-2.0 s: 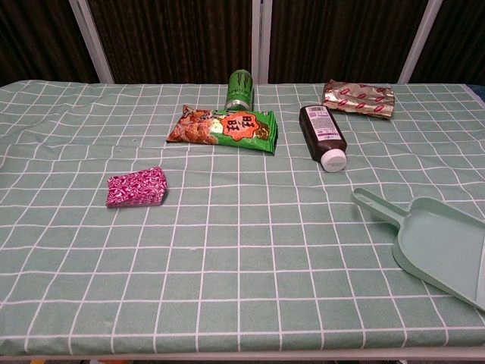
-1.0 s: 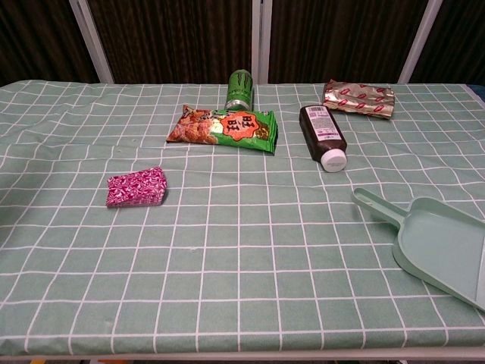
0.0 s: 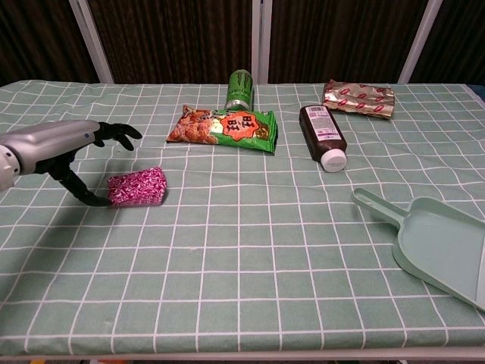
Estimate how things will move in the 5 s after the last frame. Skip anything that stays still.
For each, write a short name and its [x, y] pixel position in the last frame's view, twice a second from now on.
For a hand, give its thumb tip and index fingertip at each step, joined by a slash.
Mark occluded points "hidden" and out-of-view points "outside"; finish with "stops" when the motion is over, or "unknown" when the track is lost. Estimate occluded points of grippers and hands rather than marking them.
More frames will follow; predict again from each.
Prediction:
pink patterned playing card stack: [137, 184] [137, 184] [137, 184] [137, 184] [137, 184] [137, 184] [136, 184] [132, 179] [116, 170] [92, 159] [91, 156]
left robot hand: [111, 202]/[132, 149] [124, 205]/[141, 160] [135, 210]/[149, 167] [139, 208]/[148, 170] [138, 205]/[146, 169] [138, 205]/[143, 171] [138, 202]/[140, 171] [134, 197]/[136, 166] [115, 179]/[121, 141] [83, 149]/[98, 95] [93, 164]/[104, 122]

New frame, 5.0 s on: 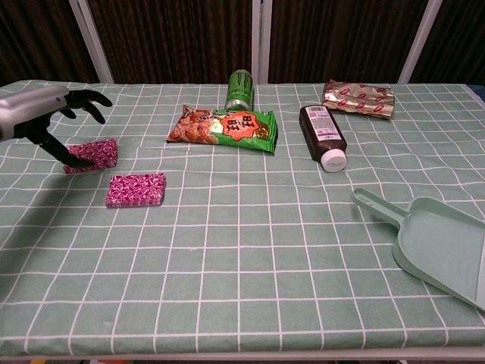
pink patterned playing card stack: [136, 189] [136, 189] [136, 189] [136, 189] [136, 189] [136, 189] [136, 188] [135, 185] [116, 179] [49, 175] [42, 202]
left robot hand: [93, 164]/[104, 122] [132, 198]/[142, 162] [141, 203]/[147, 171] [140, 203]/[145, 173] [137, 205]/[144, 168] [137, 207]/[143, 173] [136, 205]/[139, 174] [135, 200]/[134, 172] [118, 194]/[116, 165] [54, 190]/[52, 159] [45, 221]/[45, 188]

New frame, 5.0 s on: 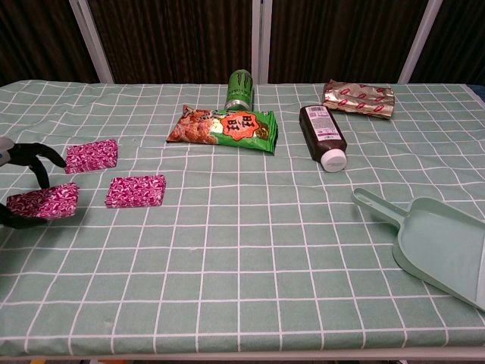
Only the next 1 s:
left robot hand: [45, 221]/[45, 188] [30, 209]/[49, 137] outside

